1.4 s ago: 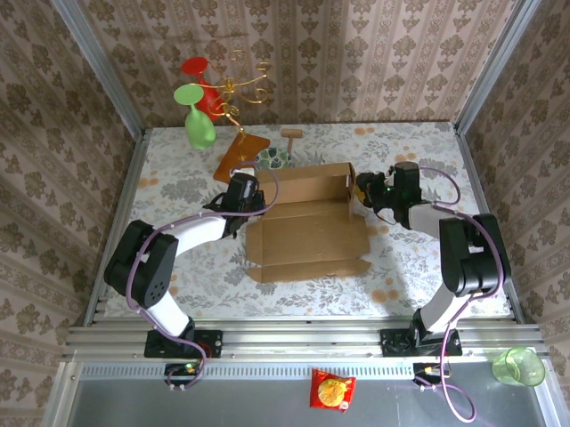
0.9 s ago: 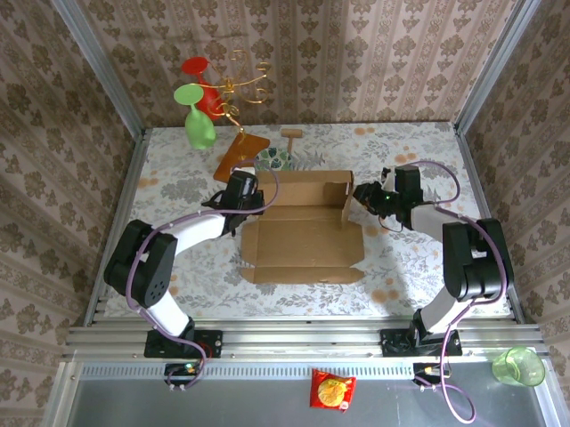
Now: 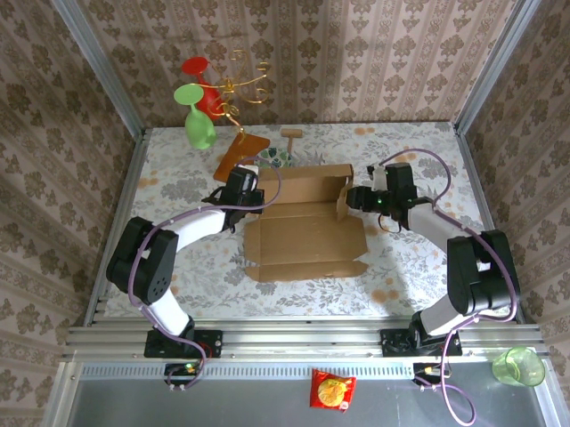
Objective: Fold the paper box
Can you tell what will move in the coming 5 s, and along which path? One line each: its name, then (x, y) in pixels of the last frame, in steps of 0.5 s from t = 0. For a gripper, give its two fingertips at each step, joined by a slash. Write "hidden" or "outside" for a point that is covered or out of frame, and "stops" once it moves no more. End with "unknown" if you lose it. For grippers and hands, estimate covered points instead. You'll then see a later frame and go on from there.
brown cardboard box: (306, 221) (306, 219) (305, 217) (304, 216) (304, 217) (302, 217) (300, 216) (299, 213) (299, 213) (297, 210) (301, 202)
robot's left gripper: (255, 195)/(256, 195) (255, 195)/(256, 195) (256, 193)/(257, 193) (255, 192)/(256, 192) (255, 190)/(256, 190) (254, 189)/(259, 189) (255, 184)/(255, 184) (254, 180)/(255, 180) (253, 181)/(266, 182) (252, 181)/(269, 182) (233, 172)/(251, 171)
robot's right gripper: (347, 196)/(358, 197) (342, 194)/(355, 192) (338, 188)/(350, 187) (345, 184)/(347, 184) (346, 184)/(347, 184) (347, 187)/(349, 187) (346, 187)/(347, 187) (345, 186)/(346, 186) (346, 185)/(347, 185) (347, 185)/(349, 185) (357, 187)/(358, 187)

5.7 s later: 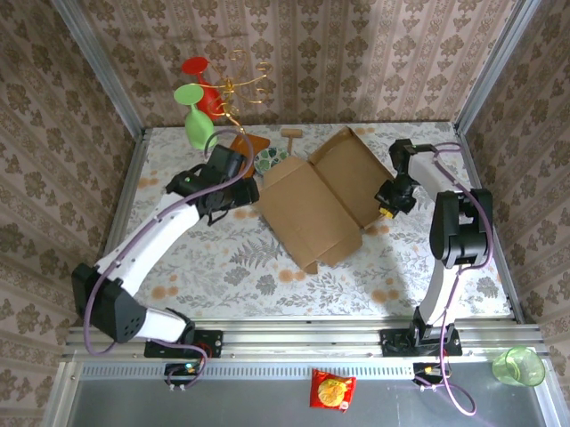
brown cardboard box: (326, 197) (327, 201) (329, 201) (330, 203) (328, 206) (312, 206) (297, 207) (296, 207) (294, 203) (295, 199) (297, 197)
robot's left gripper: (227, 198)/(251, 192) (248, 226)/(271, 217) (264, 223)/(279, 216) (279, 206)/(279, 206) (275, 196)/(275, 196) (268, 178)/(268, 178) (281, 161)/(282, 161) (288, 160)/(288, 160) (287, 158)/(287, 158) (288, 152)/(289, 157) (228, 135)/(255, 155)
robot's right gripper: (385, 215)/(386, 216) (382, 223)/(383, 224) (381, 228)/(382, 229) (382, 235)/(383, 236) (370, 231)/(383, 247) (366, 193)/(376, 205) (344, 154)/(359, 152) (337, 167)/(353, 158) (336, 159)/(342, 155) (337, 158)/(338, 158) (341, 165)/(341, 165)

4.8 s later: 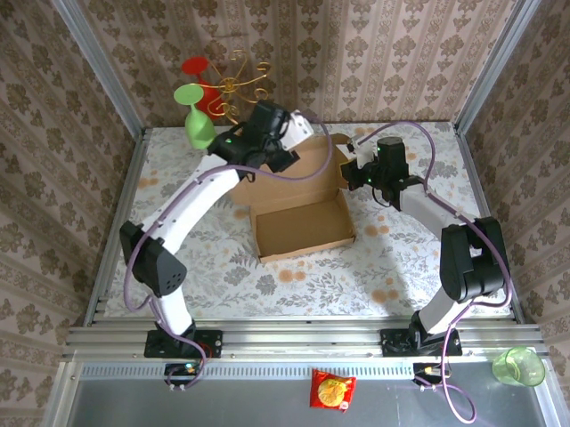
brown cardboard box: (297, 197) (297, 197) (297, 197) (297, 196) (299, 193) (300, 189) (301, 192) (300, 199) (301, 207) (305, 214) (311, 217)
robot's left gripper: (276, 134)/(290, 154) (200, 172)/(222, 179) (215, 179)/(234, 184) (234, 175)/(245, 178) (251, 179)/(251, 179) (251, 165)/(252, 165) (253, 164)/(254, 164) (252, 173)/(252, 173) (251, 186)/(252, 186) (254, 195)/(255, 195) (261, 201)/(262, 201)
robot's right gripper: (341, 165)/(341, 165) (342, 165)/(342, 165) (341, 165)/(342, 165) (342, 165)/(342, 165) (344, 168)/(344, 168) (345, 166)/(345, 166) (345, 169)/(346, 169) (343, 176)/(344, 176) (342, 183)/(342, 183) (343, 190)/(344, 190) (347, 196)/(362, 197)

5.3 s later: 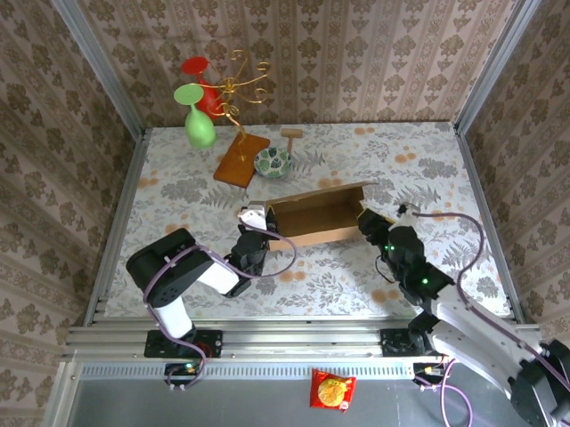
brown cardboard box: (316, 216) (316, 218) (314, 219) (310, 217) (311, 214) (313, 216) (315, 219) (318, 223) (323, 228) (320, 227) (316, 225)
robot's left gripper: (266, 204)/(267, 204) (271, 209)/(271, 209) (271, 208)/(272, 208) (254, 226)/(274, 228) (231, 212)/(244, 205) (254, 222)/(268, 214) (267, 231)/(278, 225) (274, 231)/(277, 229) (275, 229)/(275, 229) (271, 227)/(271, 227) (269, 227)/(269, 226)
robot's right gripper: (366, 209)/(379, 216) (349, 186)/(355, 202) (336, 188)/(337, 193) (338, 200)/(338, 201) (340, 207)/(340, 208) (342, 224)/(344, 227) (344, 229)/(350, 241) (366, 207)/(381, 222) (357, 197)/(375, 207) (356, 206)/(373, 218) (343, 209)/(356, 223)

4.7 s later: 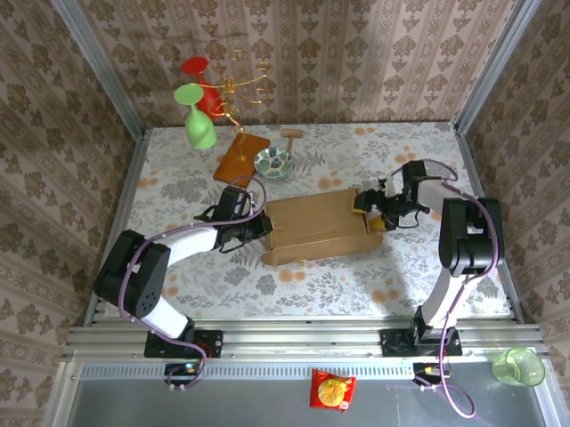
brown cardboard box: (319, 227) (314, 224) (309, 215) (310, 214) (315, 214) (318, 210) (320, 207) (323, 203) (326, 199) (328, 196) (333, 194)
robot's left gripper: (271, 227)/(271, 227) (267, 225)/(267, 225) (250, 218)/(260, 212) (237, 184)/(252, 183) (227, 197)/(247, 211) (237, 177)/(254, 194) (269, 173)/(279, 193) (268, 180)/(271, 186) (272, 179)/(272, 180) (275, 173)/(276, 173) (282, 171)/(282, 171)
robot's right gripper: (352, 210)/(368, 223) (339, 209)/(351, 223) (337, 205)/(343, 217) (340, 203)/(344, 219) (350, 209)/(353, 225) (351, 211)/(353, 226) (352, 209)/(354, 223) (354, 206)/(356, 220) (355, 203)/(356, 217) (356, 200)/(356, 215) (360, 194)/(359, 215)

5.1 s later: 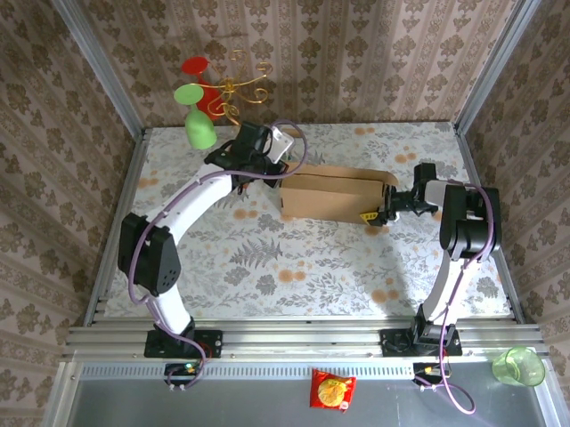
brown cardboard box: (334, 194) (338, 192) (338, 192) (338, 192) (338, 192) (338, 192) (340, 195) (343, 199) (345, 203) (343, 208) (342, 212)
robot's left gripper: (283, 170)/(283, 170) (287, 169)/(287, 169) (287, 169)/(287, 169) (287, 169)/(287, 169) (287, 168)/(287, 169) (287, 168)/(287, 168) (287, 168)/(288, 168) (287, 174)/(287, 175) (287, 191)/(287, 191) (288, 191)/(288, 191) (284, 176)/(284, 176)
robot's right gripper: (362, 192)/(361, 215) (378, 187)/(376, 212) (411, 178)/(411, 204) (400, 161)/(417, 168) (394, 164)/(408, 162) (395, 171)/(406, 168) (391, 176)/(400, 174) (393, 175)/(399, 174) (401, 179)/(417, 186) (395, 192)/(407, 214) (401, 174)/(414, 189)

